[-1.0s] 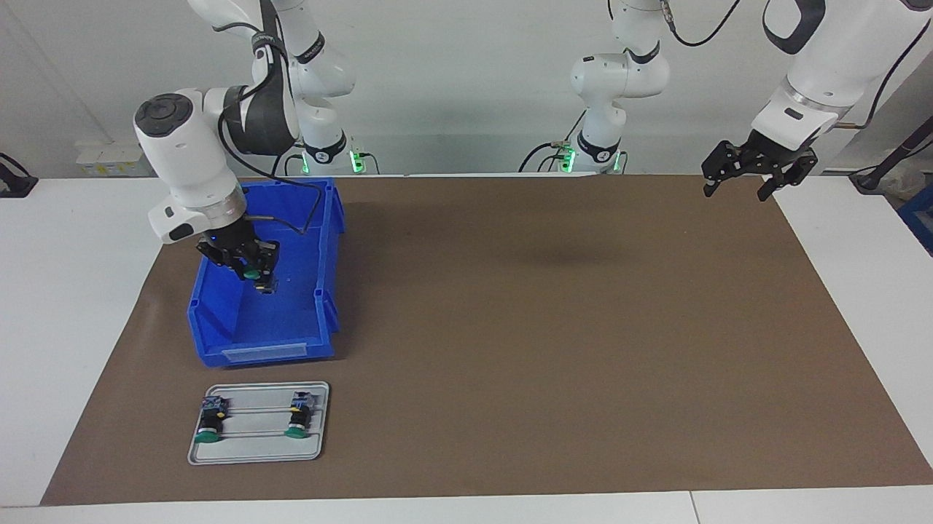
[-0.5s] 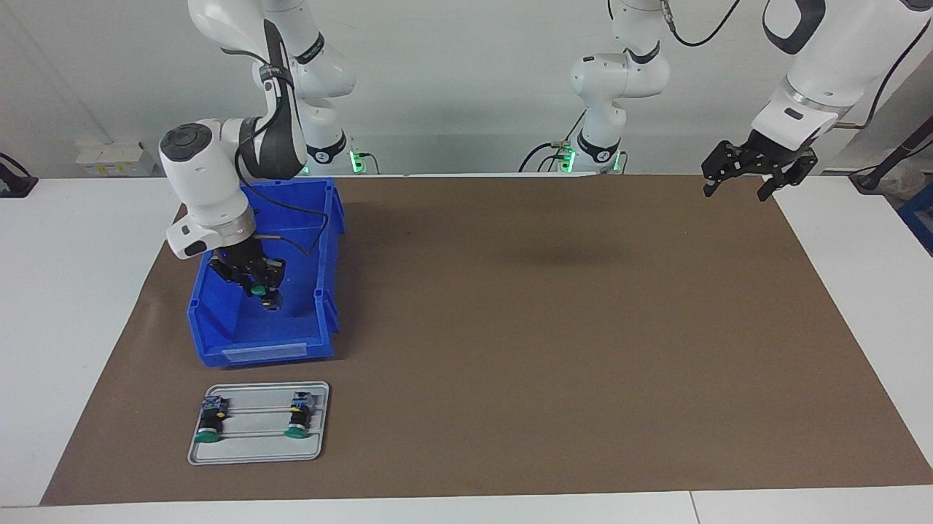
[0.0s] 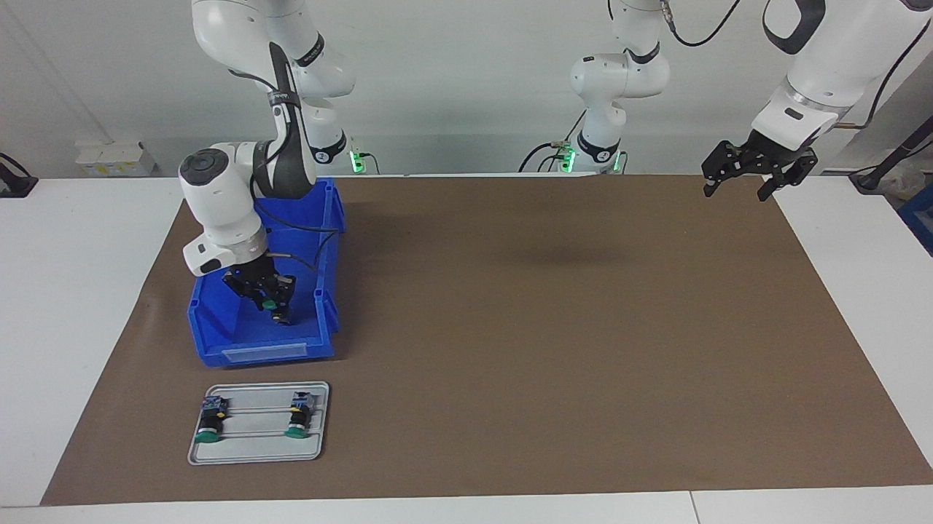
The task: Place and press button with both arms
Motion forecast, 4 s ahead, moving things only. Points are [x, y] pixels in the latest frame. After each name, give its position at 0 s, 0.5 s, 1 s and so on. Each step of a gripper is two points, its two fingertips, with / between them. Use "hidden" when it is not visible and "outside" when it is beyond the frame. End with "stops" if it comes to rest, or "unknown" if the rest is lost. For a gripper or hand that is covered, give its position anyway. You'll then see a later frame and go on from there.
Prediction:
robot's right gripper: [263, 309]/[281, 311] [264, 311]/[282, 313] [264, 310]/[285, 313] [258, 307]/[290, 312] [254, 306]/[292, 312] [249, 303]/[288, 309] [233, 276]/[275, 282] [210, 232]/[258, 236] [205, 209]/[256, 209]

